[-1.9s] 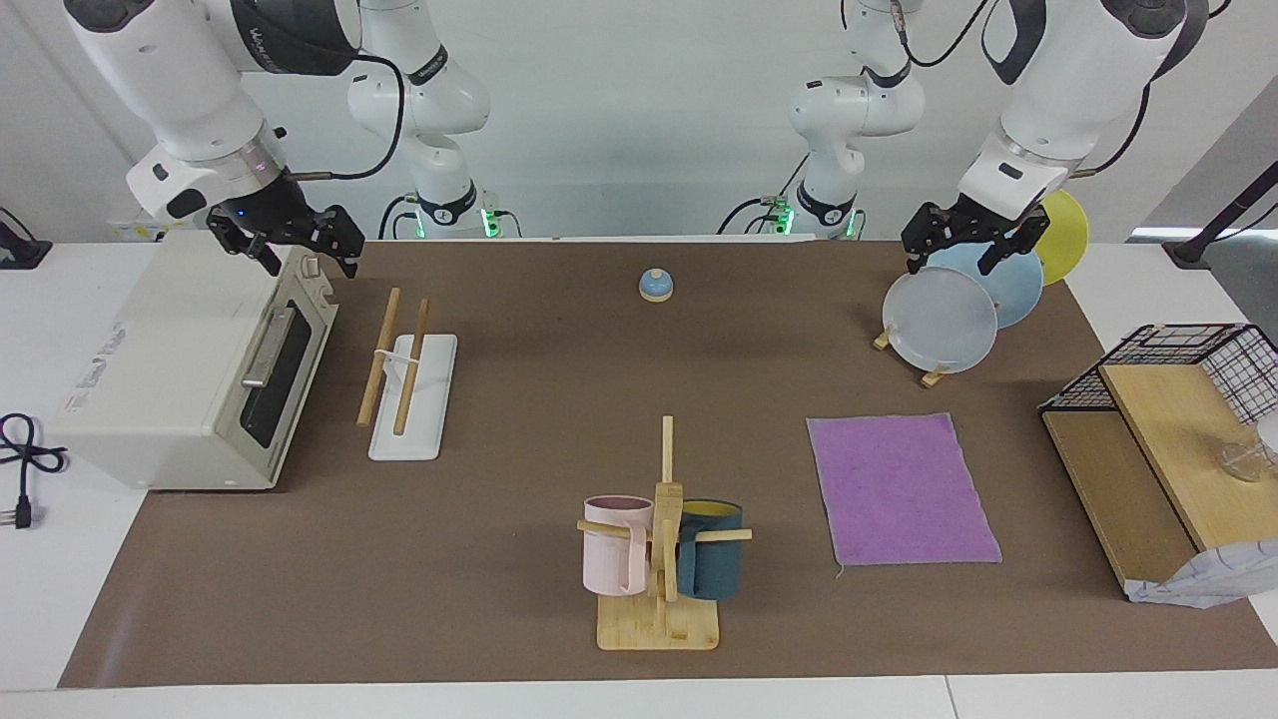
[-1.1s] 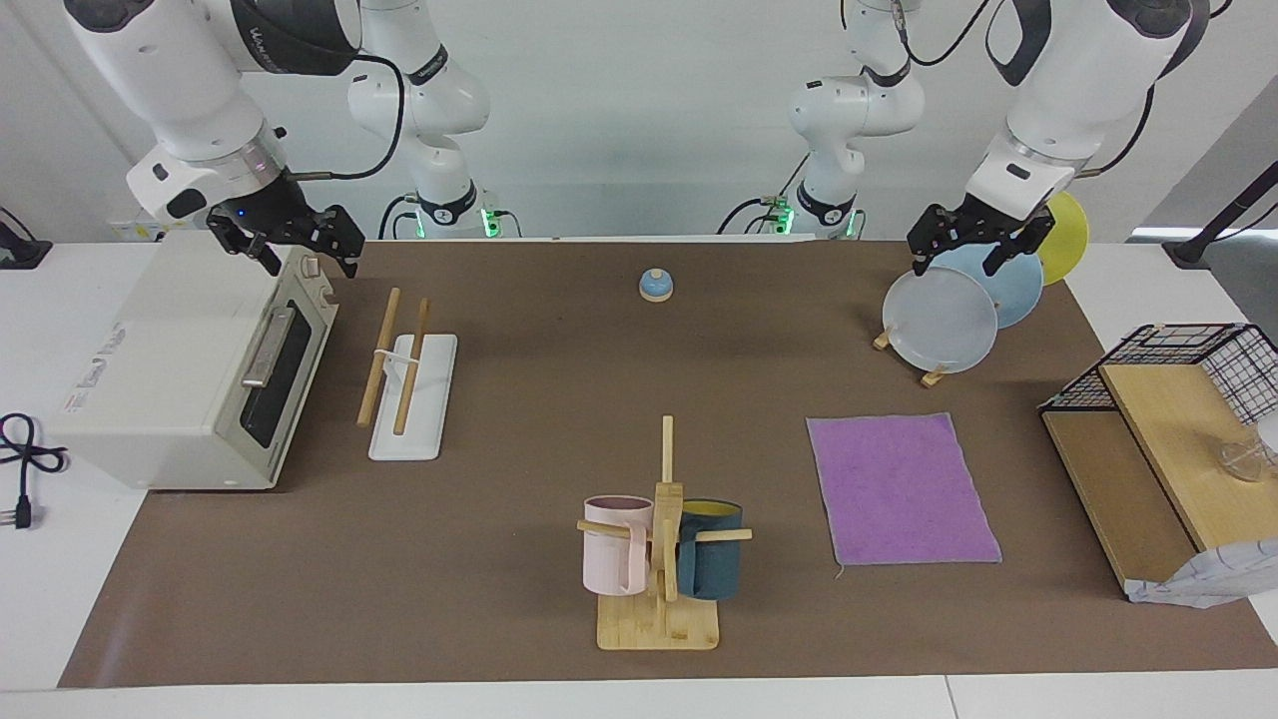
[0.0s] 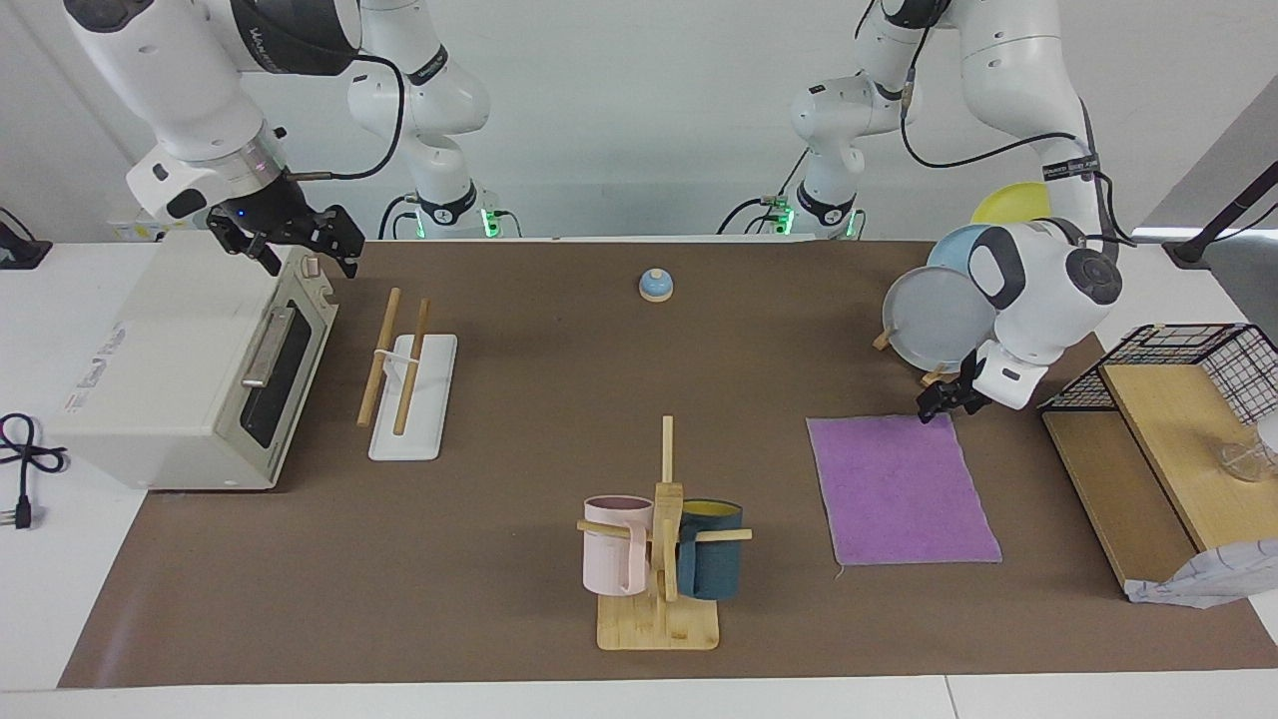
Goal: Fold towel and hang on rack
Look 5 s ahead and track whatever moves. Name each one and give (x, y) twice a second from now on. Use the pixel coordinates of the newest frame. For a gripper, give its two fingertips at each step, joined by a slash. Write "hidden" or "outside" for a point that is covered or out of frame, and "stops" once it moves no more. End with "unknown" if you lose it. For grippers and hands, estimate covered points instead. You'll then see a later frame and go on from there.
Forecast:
purple and grey towel: (903, 487) (903, 487) (903, 487) (903, 487) (903, 487) (876, 484) (850, 481) stops
robot's left gripper: (925, 421)/(969, 412) (926, 427)/(960, 418) (932, 431)/(954, 424) (942, 429)/(944, 428) (943, 430)/(944, 430) (894, 418)/(895, 418) (810, 413)/(811, 413) (797, 407)/(822, 413) (826, 396)/(883, 407) (851, 426)/(901, 438) (841, 437)/(884, 447)

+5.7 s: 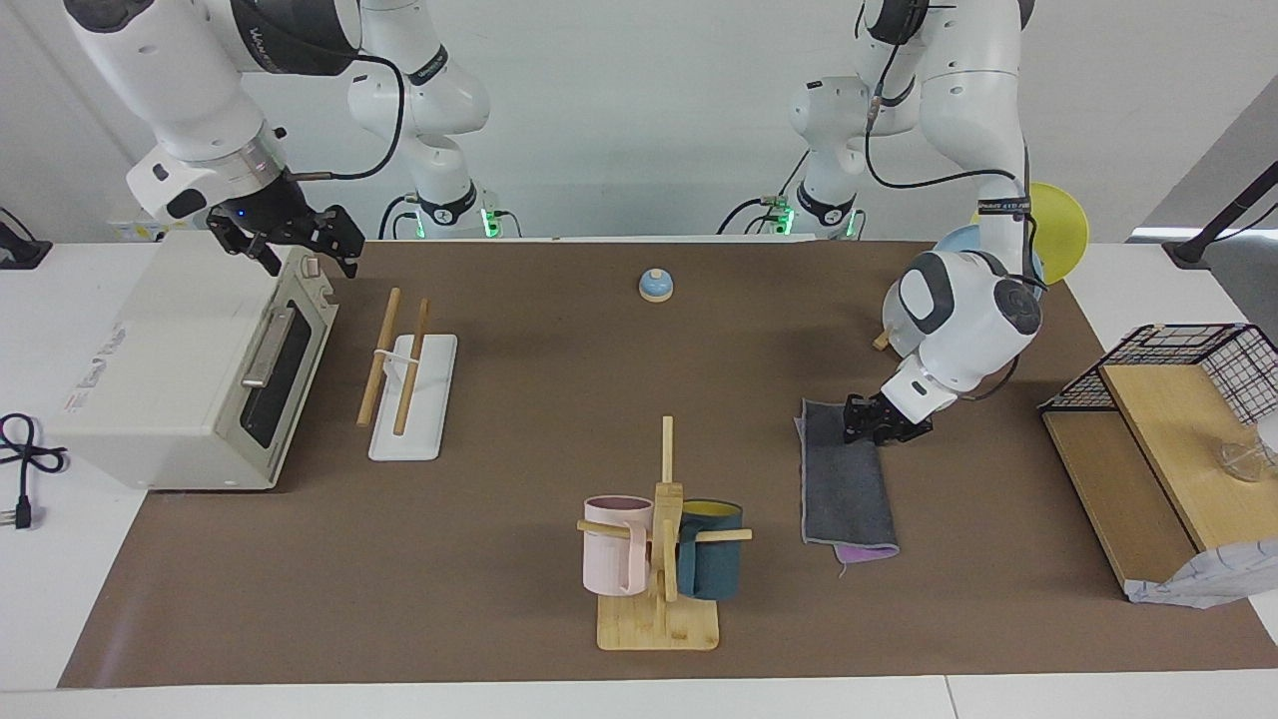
purple and grey towel: (847, 481) (847, 481) (855, 481) (831, 392) (777, 359) (726, 332) (682, 320) (642, 305) stops
robot's left gripper: (847, 442)/(869, 447) (856, 444)/(857, 444) (865, 433)/(866, 433) (843, 387)/(844, 386) (796, 342)/(796, 341) (748, 312)/(747, 311) (688, 294)/(688, 293) (650, 283)/(649, 282) stops
robot's right gripper: (279, 270)/(350, 272) (279, 270)/(350, 272) (279, 270)/(350, 272) (279, 270)/(350, 272) (279, 270)/(350, 272) (279, 270)/(350, 272) (279, 270)/(350, 272) (370, 270)/(440, 264) (532, 257)/(570, 273) (611, 268)/(628, 304) (605, 282)/(624, 315)

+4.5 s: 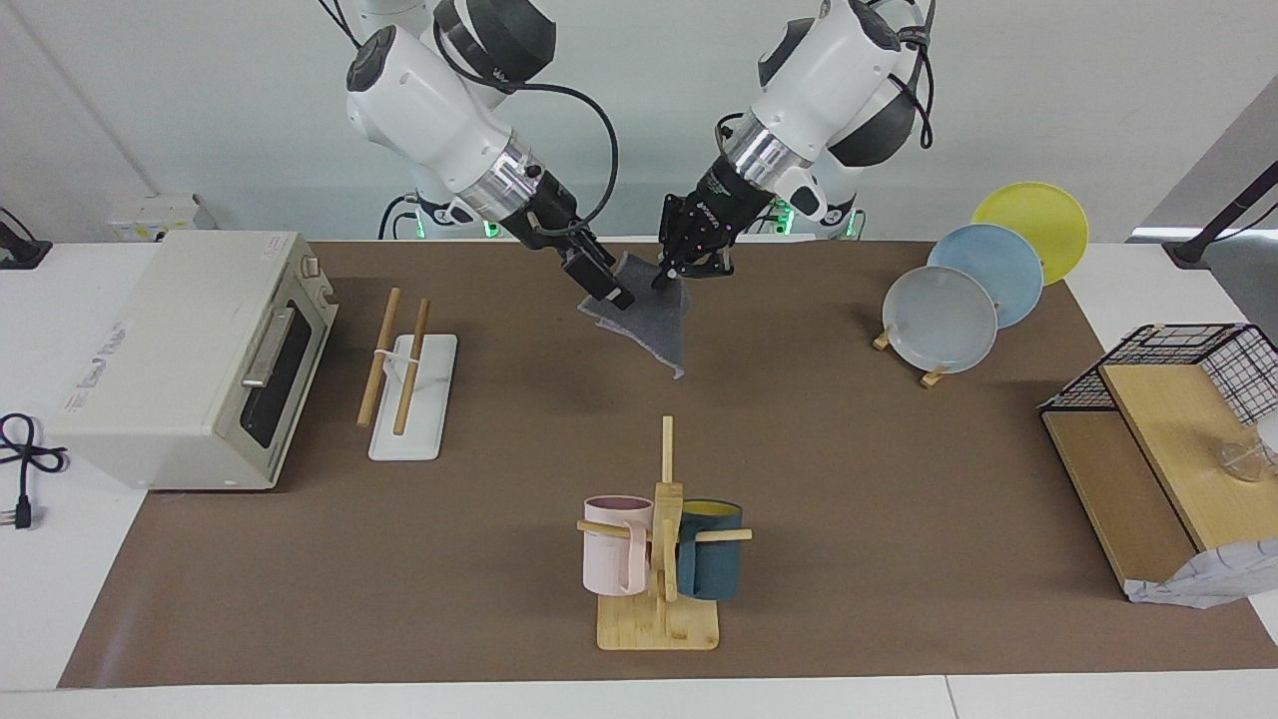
purple and grey towel: (641, 310) (641, 310) (645, 308) (611, 322) (558, 347) (487, 347) (425, 361) (408, 364) (392, 372) stops
robot's left gripper: (657, 286)/(656, 285) (657, 286)/(656, 285) (657, 286)/(656, 285) (657, 287)/(655, 284) (695, 314)/(669, 273) (797, 352)/(774, 308) (859, 358)/(864, 325) (898, 354)/(932, 329) (929, 315)/(989, 304) (935, 270)/(1000, 265) (931, 276)/(995, 271)
robot's right gripper: (611, 267)/(629, 303) (604, 280)/(624, 315) (618, 299)/(621, 304) (605, 303)/(606, 304) (562, 304)/(563, 305) (481, 314)/(483, 314) (404, 329)/(405, 328) (361, 333)/(363, 333) (319, 346)/(320, 346) (311, 344)/(330, 341) (277, 343)/(341, 333)

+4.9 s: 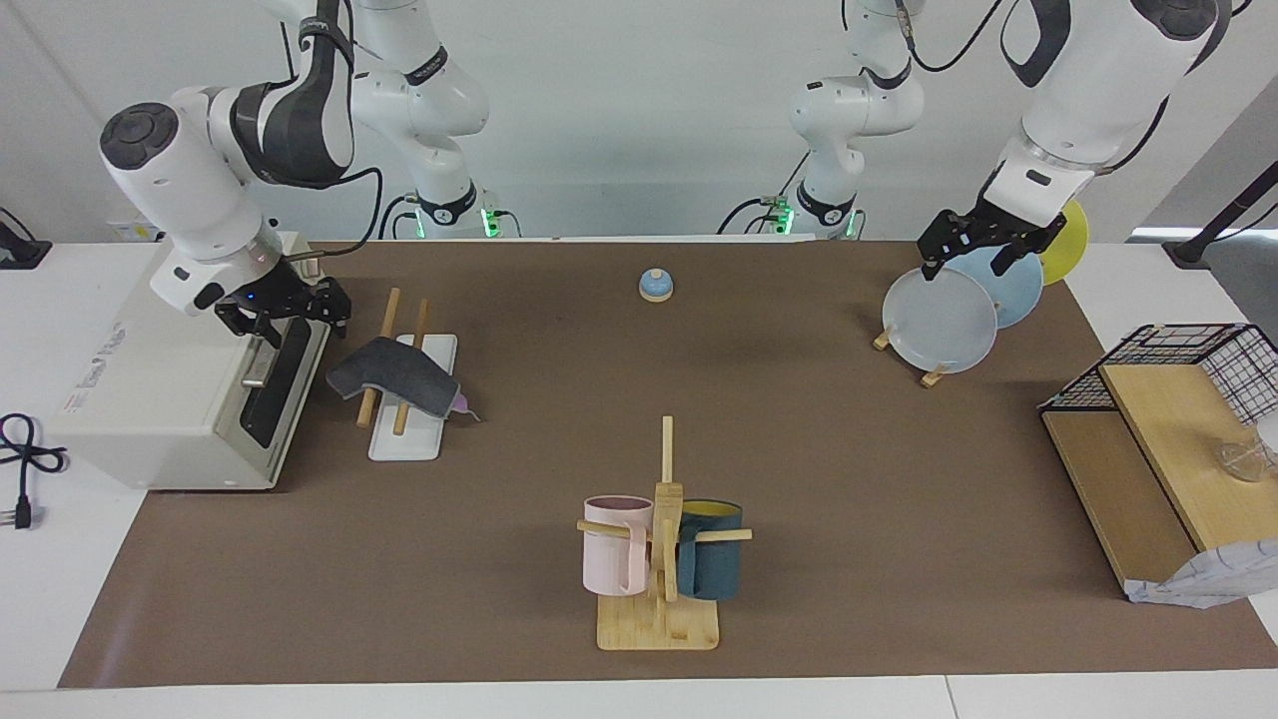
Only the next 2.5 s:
robot's right gripper: (282, 344)/(340, 335) (269, 326)/(339, 314) (277, 274)/(352, 264) (283, 265)/(357, 264) (271, 268)/(345, 267) (269, 269)/(343, 269)

